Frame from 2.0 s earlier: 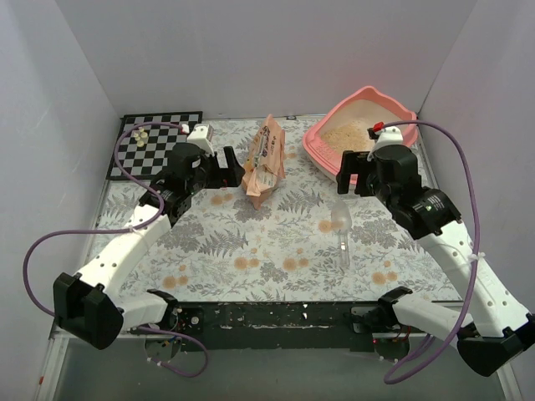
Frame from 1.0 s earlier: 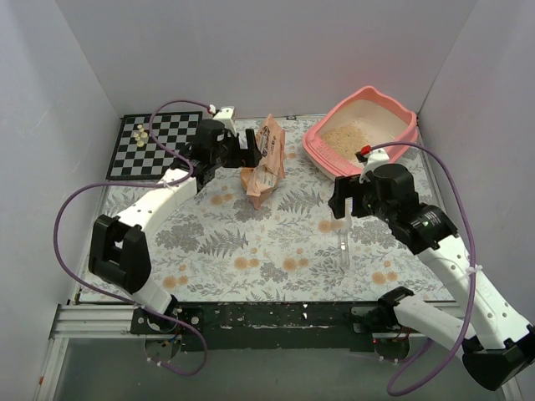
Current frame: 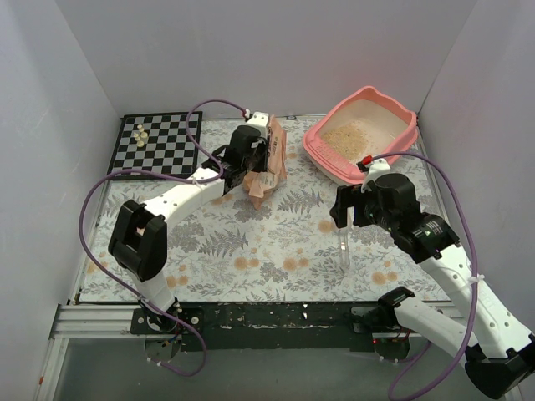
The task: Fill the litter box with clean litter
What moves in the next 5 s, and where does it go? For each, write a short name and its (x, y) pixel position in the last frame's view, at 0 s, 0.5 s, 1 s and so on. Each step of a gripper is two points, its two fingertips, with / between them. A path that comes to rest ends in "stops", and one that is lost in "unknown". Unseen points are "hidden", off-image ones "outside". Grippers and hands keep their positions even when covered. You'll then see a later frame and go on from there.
beige bag clip: hidden hidden hidden (281, 160) (320, 224) (357, 251) (359, 258) stops
robot's left gripper: (260, 157)/(265, 158) (257, 156)/(262, 157) (252, 152)/(258, 154) (273, 155)/(279, 157) (313, 220)/(317, 221) (352, 246)/(356, 247) (355, 250)/(360, 251) (345, 242)/(361, 247) (278, 169)/(300, 172) (247, 148)/(272, 153) (258, 148)/(262, 149)
robot's right gripper: (331, 211)/(359, 204) (330, 212)/(357, 206) (328, 213)/(355, 207) (329, 209)/(357, 204) (347, 187)/(378, 182) (350, 192)/(380, 188) (349, 198)/(379, 194) (346, 193)/(376, 188) (319, 162)/(347, 160) (301, 178)/(326, 177) (311, 192)/(335, 190)

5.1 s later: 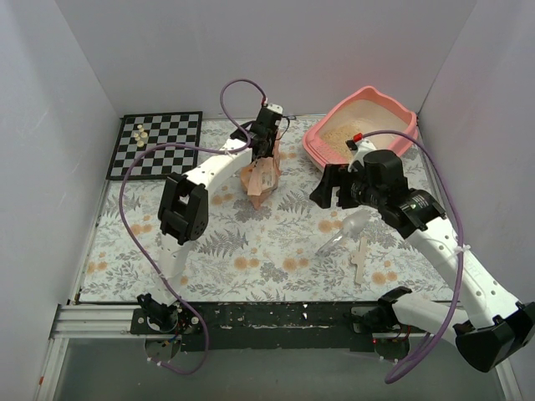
peach printed litter bag: (262, 165) (253, 182) (261, 195) (263, 199) (262, 199) (262, 199) (262, 199) (262, 199) (260, 207) (256, 213) (256, 214)
robot's left gripper: (259, 150)/(260, 150) (244, 159)/(245, 158) (254, 182)/(255, 182) (230, 186)/(250, 171) (212, 146)/(240, 141) (223, 149)/(241, 149) (236, 159)/(250, 157) (258, 167)/(258, 167) (247, 179)/(248, 179) (235, 191)/(235, 191) (232, 193)/(232, 193)
robot's right gripper: (311, 195)/(335, 193) (312, 207)/(335, 205) (317, 210)/(340, 206) (310, 211)/(332, 200) (306, 209)/(327, 195) (308, 213)/(327, 197) (308, 218)/(327, 203) (307, 221)/(326, 207) (299, 209)/(316, 192) (288, 222)/(293, 196) (275, 234)/(276, 208)

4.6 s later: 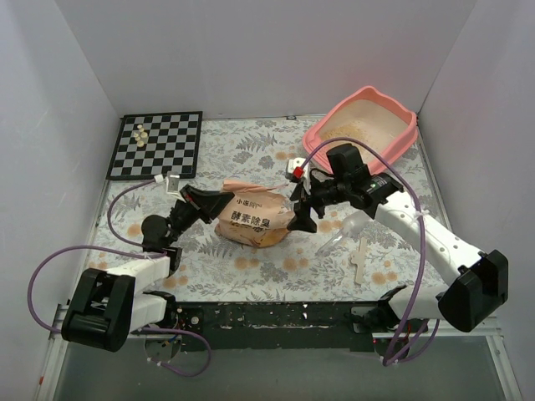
peach printed litter bag: (256, 214) (256, 214) (256, 214) (259, 213) (268, 218) (275, 225) (276, 228) (277, 228) (280, 227) (285, 232) (284, 235)
robot's left gripper: (233, 192)/(233, 192) (232, 193)/(232, 194) (229, 193)/(229, 193) (233, 178)/(236, 185) (245, 150)/(254, 163) (265, 177)/(271, 192) (270, 194)/(275, 209) (271, 221)/(272, 222) (263, 205)/(263, 206) (270, 215)/(271, 216) (267, 216)/(268, 218)
robot's right gripper: (286, 226)/(289, 200) (272, 234)/(272, 209) (266, 236)/(268, 211) (265, 218)/(265, 218) (281, 225)/(281, 225) (287, 235)/(287, 235) (287, 235)/(287, 235) (289, 236)/(289, 230) (296, 215)/(302, 196) (302, 206)/(302, 206) (298, 227)/(298, 227)

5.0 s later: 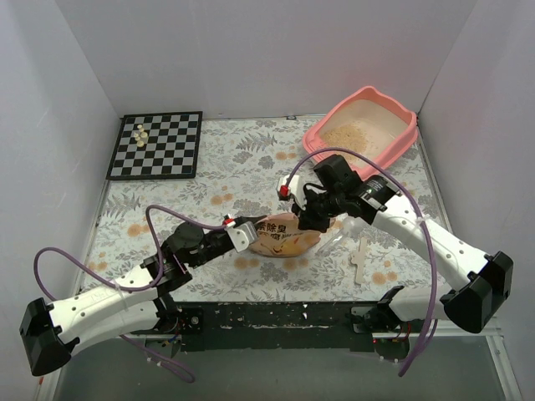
clear plastic scoop: (345, 231) (345, 231) (345, 231) (345, 231) (345, 231) (345, 231) (345, 231) (346, 212) (347, 192) (349, 172) (329, 182)
robot's left gripper: (267, 217)/(268, 218) (267, 219)/(267, 220) (270, 218)/(272, 221) (270, 213)/(274, 223) (265, 189)/(278, 214) (265, 167)/(287, 190) (266, 181)/(290, 198) (264, 183)/(289, 201) (260, 187)/(286, 204) (273, 170)/(300, 189) (278, 171)/(301, 197)
robot's right gripper: (298, 228)/(298, 228) (293, 242)/(295, 234) (289, 239)/(296, 218) (300, 211)/(317, 187) (333, 201)/(363, 197) (343, 240)/(357, 245) (330, 246)/(341, 251) (327, 249)/(335, 254) (335, 251)/(335, 251) (341, 210)/(341, 210) (324, 200)/(324, 200)

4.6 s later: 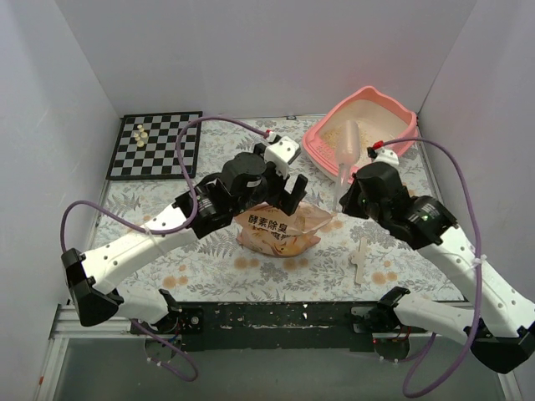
clear plastic scoop: (345, 162) (323, 189) (302, 216) (288, 241) (288, 258) (284, 265) (280, 272) (277, 239) (275, 196) (271, 157) (266, 157)
robot's left gripper: (279, 171)/(305, 191) (272, 172)/(293, 201) (252, 202)/(265, 235) (224, 220)/(233, 258) (238, 216)/(246, 253) (245, 214)/(252, 251) (255, 223)/(258, 247) (258, 245)/(258, 248) (264, 207)/(265, 210) (249, 147)/(250, 148) (234, 144)/(235, 144)
robot's right gripper: (343, 200)/(343, 200) (311, 210)/(311, 210) (313, 238)/(313, 238) (318, 275)/(318, 275) (318, 287)/(318, 287) (315, 293)/(315, 293) (309, 300)/(309, 300) (307, 294)/(303, 281) (314, 215)/(333, 197) (305, 165)/(333, 149) (307, 156)/(327, 147)

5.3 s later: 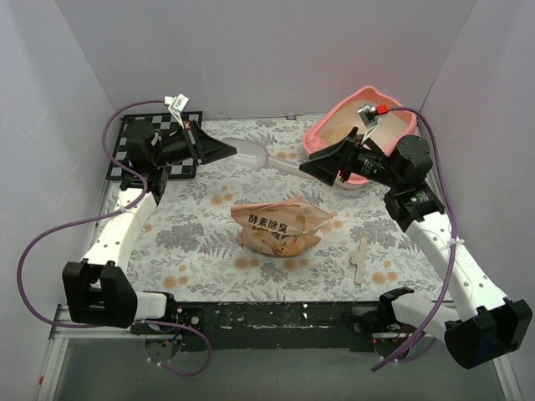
clear plastic scoop: (263, 156) (262, 155) (260, 154) (260, 154) (262, 157) (285, 154) (318, 182) (329, 201) (331, 212) (328, 215) (317, 218)
robot's left gripper: (235, 149)/(236, 149) (237, 149)/(237, 149) (237, 150)/(237, 150) (237, 150)/(237, 150) (237, 152)/(237, 152) (235, 158)/(237, 166) (268, 180)/(270, 204) (268, 193)/(277, 218) (270, 216)/(270, 217) (263, 208)/(263, 209) (267, 209)/(267, 210)
robot's right gripper: (301, 164)/(309, 155) (296, 165)/(301, 156) (288, 166)/(294, 159) (288, 163)/(291, 160) (289, 163)/(291, 161) (310, 162)/(314, 160) (343, 192)/(349, 190) (351, 208)/(357, 206) (352, 216)/(358, 214) (346, 215)/(352, 213) (333, 219)/(339, 217)

